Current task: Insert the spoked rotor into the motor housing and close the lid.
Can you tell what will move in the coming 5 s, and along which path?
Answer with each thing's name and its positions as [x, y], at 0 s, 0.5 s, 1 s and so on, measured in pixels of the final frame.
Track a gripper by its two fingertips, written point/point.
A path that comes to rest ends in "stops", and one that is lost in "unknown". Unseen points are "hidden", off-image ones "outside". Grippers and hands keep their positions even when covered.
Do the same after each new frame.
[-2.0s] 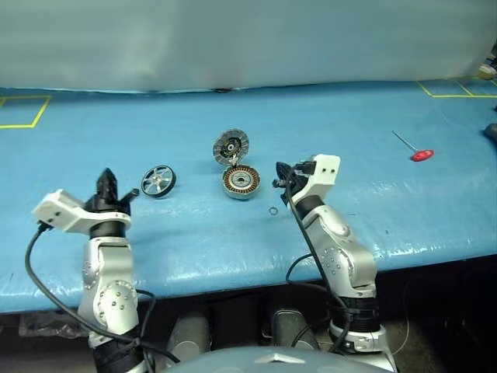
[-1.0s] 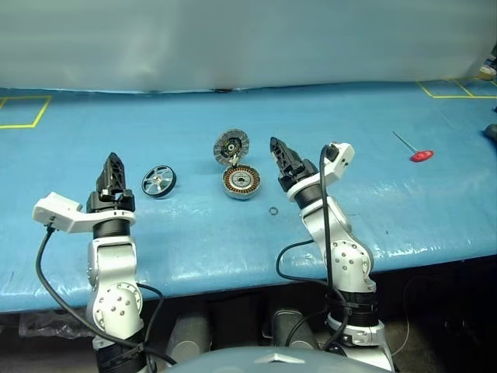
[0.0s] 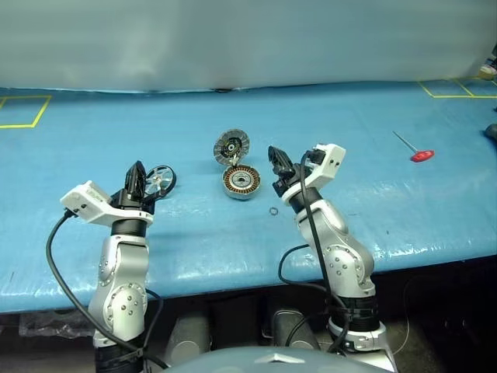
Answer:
motor housing with copper windings: [241, 182] [241, 182] [241, 182] [241, 182] [241, 182] [241, 182] [241, 182] [241, 182] [236, 180] [236, 183] [221, 207]
round gray motor lid: [231, 147] [231, 147] [231, 147] [231, 147] [231, 147] [231, 147] [231, 147] [231, 147] [217, 159] [224, 150] [210, 170]
left gripper: [131, 168]/[139, 160] [136, 172]/[144, 164] [142, 175]/[151, 168] [141, 178]/[158, 170] [142, 180]/[163, 172] [144, 180]/[165, 172] [164, 192]/[190, 197] [177, 197]/[202, 207] [184, 196]/[208, 207] [186, 195]/[210, 206] [177, 197]/[201, 208]
right gripper: [269, 146]/[273, 147] [270, 152]/[274, 153] [272, 156]/[276, 157] [263, 161]/[267, 162] [252, 170]/[259, 168] [235, 198]/[247, 180] [236, 199]/[241, 166] [235, 198]/[240, 169] [235, 197]/[243, 168] [235, 199]/[245, 171] [218, 221]/[231, 194]

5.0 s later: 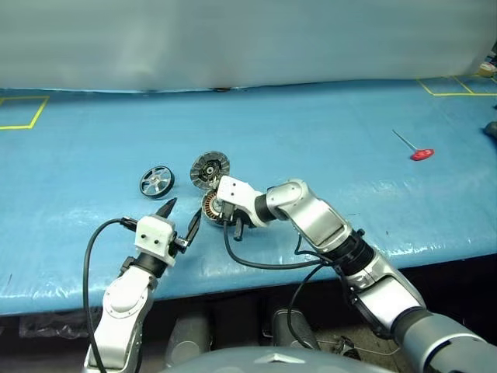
round gray motor lid: [210, 170] [203, 176] stops
small metal ring: hidden hidden hidden hidden hidden [273, 211] hidden hidden hidden [239, 190] [214, 196]
left gripper: [177, 197]/[201, 208] [161, 208]/[186, 217] [163, 206]/[189, 215] [166, 205]/[191, 215] [171, 206]/[195, 216] [178, 208]/[201, 221] [182, 207]/[204, 220] [182, 207]/[205, 221] [183, 207]/[206, 221] [180, 207]/[204, 220] [175, 210]/[200, 222]
right gripper: [218, 221]/[231, 194] [212, 227]/[225, 199] [210, 227]/[224, 199] [209, 235]/[224, 198] [223, 211]/[233, 190] [254, 213]/[265, 205] [258, 204]/[271, 199] [263, 208]/[275, 204] [258, 201]/[266, 198] [234, 191]/[243, 187] [210, 198]/[219, 193]

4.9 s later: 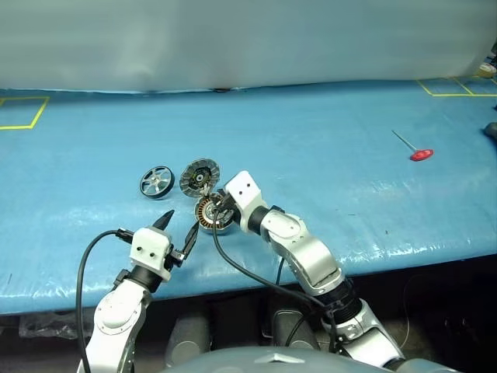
small metal ring: [214, 193] [214, 208] [214, 209] [214, 209] [214, 209] [215, 210] [215, 210] hidden hidden hidden [214, 211]
left gripper: [174, 209]/[199, 221] [181, 214]/[204, 227] [183, 214]/[207, 227] [185, 214]/[208, 227] [186, 213]/[209, 226] [186, 212]/[210, 226] [187, 213]/[210, 227] [189, 213]/[211, 227] stops
right gripper: [210, 195]/[219, 190] [210, 210]/[218, 205] [210, 210]/[218, 206] [210, 210]/[218, 206] [210, 210]/[218, 206] [207, 212]/[219, 205] [220, 189]/[231, 185] [209, 201]/[215, 199] [202, 210]/[206, 207] [207, 207]/[211, 205] [213, 210]/[216, 208]

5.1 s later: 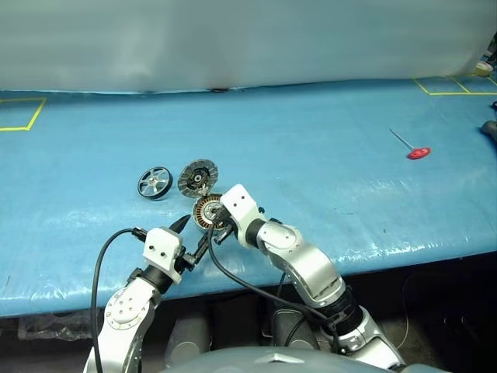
left gripper: [191, 214]/[213, 228] [192, 214]/[213, 228] [192, 214]/[214, 228] [192, 214]/[214, 228] [192, 214]/[214, 228] [192, 214]/[214, 228] [193, 214]/[215, 228] [194, 214]/[216, 229] [195, 214]/[217, 230] [195, 214]/[217, 230] [178, 185]/[206, 197]
right gripper: [214, 211]/[217, 209] [217, 205]/[220, 203] [209, 204]/[212, 201] [211, 210]/[214, 207] [214, 210]/[217, 207] [214, 212]/[217, 209] [212, 212]/[215, 209] [212, 210]/[215, 208] [211, 211]/[214, 209] [211, 211]/[214, 209] [210, 197]/[213, 195]

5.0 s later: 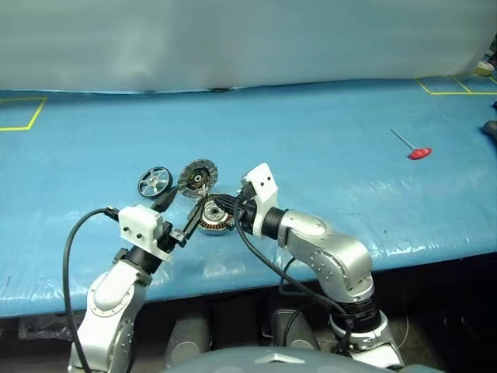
left gripper: [178, 185]/[206, 197] [132, 180]/[157, 193] [125, 179]/[142, 195] [131, 171]/[144, 188] [137, 168]/[151, 185] [142, 169]/[157, 187] [143, 175]/[159, 192] [146, 168]/[161, 184] [149, 171]/[163, 186] stops
right gripper: [210, 197]/[213, 195] [213, 196]/[216, 193] [207, 202]/[210, 199] [206, 207]/[209, 205] [208, 209]/[210, 206] stops

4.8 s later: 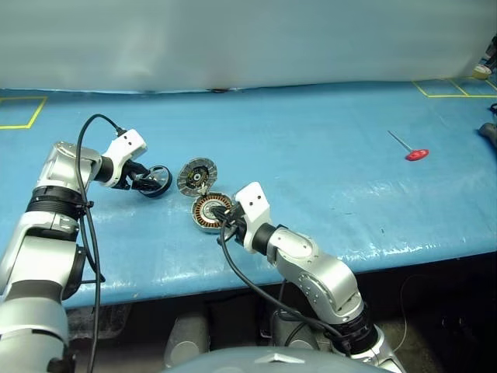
spoked rotor: [155, 183] [156, 183] [158, 184] [147, 173] [138, 148] [153, 141] [181, 173] [209, 205] stops
left gripper: [151, 173]/[162, 186] [153, 174]/[164, 190] [154, 174]/[165, 188] [142, 163]/[153, 176] [131, 140]/[145, 152] [142, 132]/[160, 146] [171, 165]/[187, 178] [200, 197]/[214, 209] [204, 200]/[218, 212] stops
right gripper: [210, 210]/[213, 207] [210, 209]/[213, 207] [210, 209]/[213, 207] [210, 209]/[212, 206] [217, 206]/[219, 204] [231, 204]/[233, 201] [237, 204]/[240, 201] [244, 204]/[246, 201] [244, 215]/[246, 213] [243, 221]/[245, 218] [240, 220]/[242, 218]

